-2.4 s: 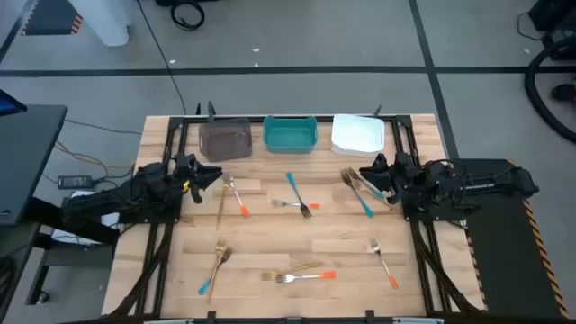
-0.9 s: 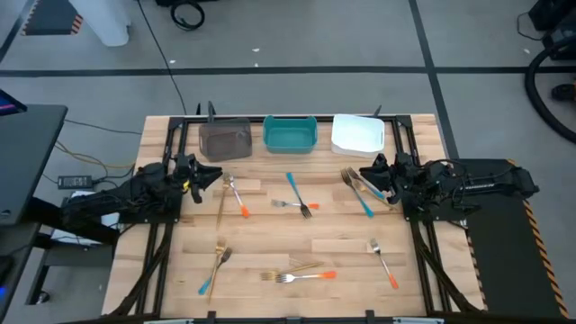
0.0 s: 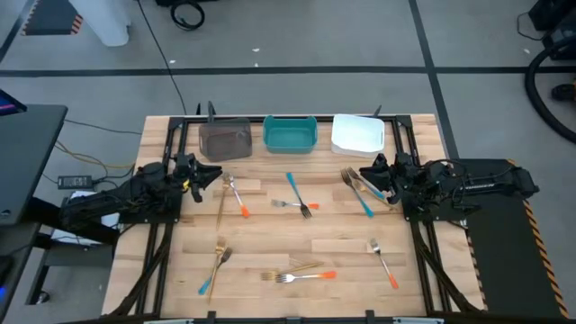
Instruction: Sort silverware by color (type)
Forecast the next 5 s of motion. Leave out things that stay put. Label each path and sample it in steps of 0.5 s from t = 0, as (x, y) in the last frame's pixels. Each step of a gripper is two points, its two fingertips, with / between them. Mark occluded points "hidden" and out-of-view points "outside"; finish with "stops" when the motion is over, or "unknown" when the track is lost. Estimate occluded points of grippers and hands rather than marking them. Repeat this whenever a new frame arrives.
robot's left gripper: (222, 168)/(222, 171) (221, 167)/(222, 170) (222, 168)/(222, 171) (216, 156)/(218, 158) (205, 144)/(206, 146) (211, 144)/(213, 147) (216, 146)/(218, 149) stops
robot's right gripper: (361, 172)/(360, 169) (362, 159)/(362, 156) (367, 151)/(367, 149) (381, 140)/(380, 138) (373, 131)/(373, 129) (343, 148)/(346, 145) (327, 170)/(330, 166) (350, 190)/(355, 188) (355, 196)/(361, 194) (356, 200)/(362, 197) (358, 199)/(358, 198)

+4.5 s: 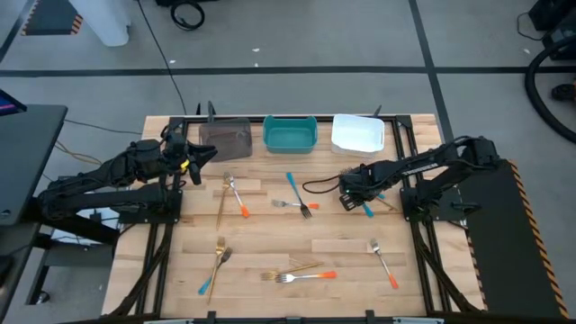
dark fork with blue handle: (356, 193) (356, 193) (352, 196) (320, 184) (313, 163) (312, 140) (320, 122) (329, 122) (345, 121) (358, 128) (353, 138)
robot's left gripper: (216, 147)/(218, 150) (216, 147)/(218, 151) (216, 147)/(218, 151) (216, 147)/(218, 150) (216, 147)/(218, 150) (216, 147)/(218, 151) (216, 149)/(218, 152) (215, 151)/(217, 155) (216, 152)/(218, 155) (221, 151)/(224, 154) (228, 150)/(231, 153)
robot's right gripper: (356, 200)/(362, 197) (358, 199)/(358, 198) (352, 201)/(352, 201) (320, 187)/(321, 187) (311, 168)/(311, 168) (309, 140)/(309, 140) (314, 124)/(314, 124) (320, 122)/(320, 122) (343, 122)/(344, 122) (361, 131)/(362, 130) (364, 130)/(368, 127)

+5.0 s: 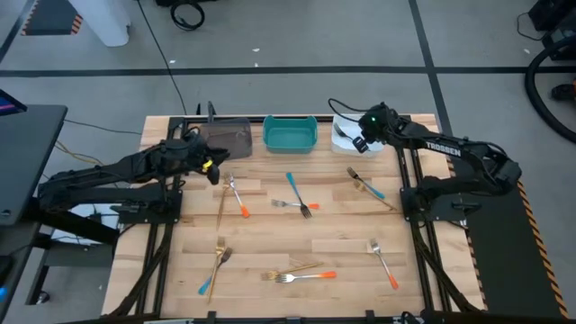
gold fork: (222, 200) (222, 200) (222, 200) (222, 200) (222, 200) (220, 199) (221, 188) (222, 151) (219, 115) (227, 124) (227, 134)
robot's left gripper: (228, 150)/(231, 153) (218, 170)/(221, 172) (215, 184)/(218, 186) (223, 195)/(228, 197) (221, 198)/(227, 200) (222, 199)/(222, 199) (225, 194)/(225, 194) (228, 149)/(229, 149) (220, 114)/(221, 115) (226, 123)/(227, 124) (225, 129)/(226, 130)

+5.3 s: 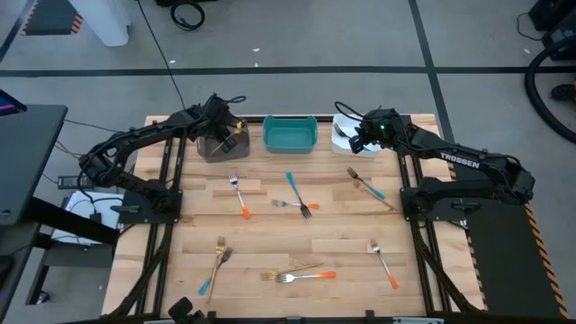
silver fork with orange handle: (239, 196) (239, 196) (239, 196) (239, 196) (239, 196) (239, 196) (239, 196) (239, 196) (241, 198) (255, 172) (266, 120)
robot's left gripper: (224, 129)/(227, 132) (232, 131)/(235, 135) (234, 157)/(236, 161) (235, 165)/(239, 168) (234, 171)/(239, 172) (236, 188)/(241, 189) (236, 188)/(241, 188) (236, 193)/(241, 192) (241, 195)/(241, 195) (257, 172)/(257, 172) (269, 109)/(269, 110)
robot's right gripper: (355, 128)/(359, 126) (342, 144)/(345, 141) (336, 173)/(338, 169) (339, 168)/(343, 165) (343, 155)/(347, 152) (346, 150)/(350, 148) (345, 153)/(348, 150) (345, 153)/(348, 150) (345, 153)/(348, 150) (346, 148)/(349, 146) (340, 139)/(344, 136)

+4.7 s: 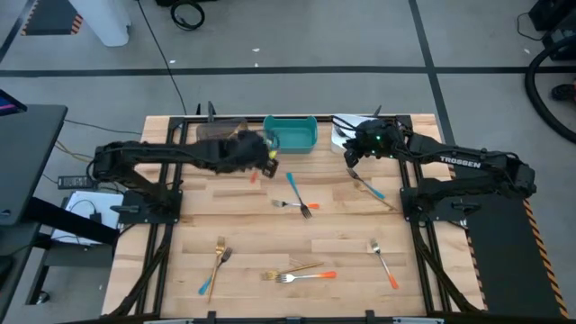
silver fork with orange handle: (262, 157) (267, 101) (283, 113) (289, 128) (292, 137) stops
robot's left gripper: (264, 150)/(265, 151) (270, 98)/(271, 99) (285, 111)/(285, 112) (286, 121)/(287, 123) (285, 117)/(287, 121) (267, 133)/(270, 137) (276, 150)/(279, 154) (278, 152)/(280, 157) (282, 150)/(284, 154) stops
robot's right gripper: (342, 144)/(346, 142) (340, 138)/(344, 135) (341, 136)/(344, 133) (341, 136)/(344, 133) (341, 136)/(345, 133) (358, 166)/(362, 163) (367, 188)/(370, 185) (370, 195)/(373, 191) (368, 194)/(371, 191) (368, 196)/(371, 192) (362, 195)/(362, 195)

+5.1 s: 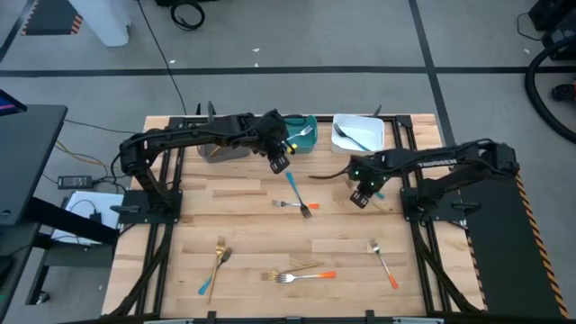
gold fork: (365, 196) (335, 157) (327, 143) (319, 130) (316, 126) (302, 118) (248, 123) (225, 128) (224, 134) (227, 141) (229, 144)
robot's left gripper: (281, 149)/(284, 153) (301, 146)/(303, 150) (318, 138)/(320, 141) (321, 131)/(323, 134) (321, 129)/(322, 130) (306, 122)/(306, 123) (238, 120)/(239, 121) (224, 127)/(225, 128) (220, 133)/(222, 135) (221, 133)/(225, 136) (233, 143)/(237, 147)
robot's right gripper: (359, 194)/(359, 194) (330, 153)/(330, 152) (319, 131)/(319, 131) (317, 125)/(318, 124) (317, 122)/(317, 121) (320, 119)/(323, 114) (325, 118)/(329, 114) stops

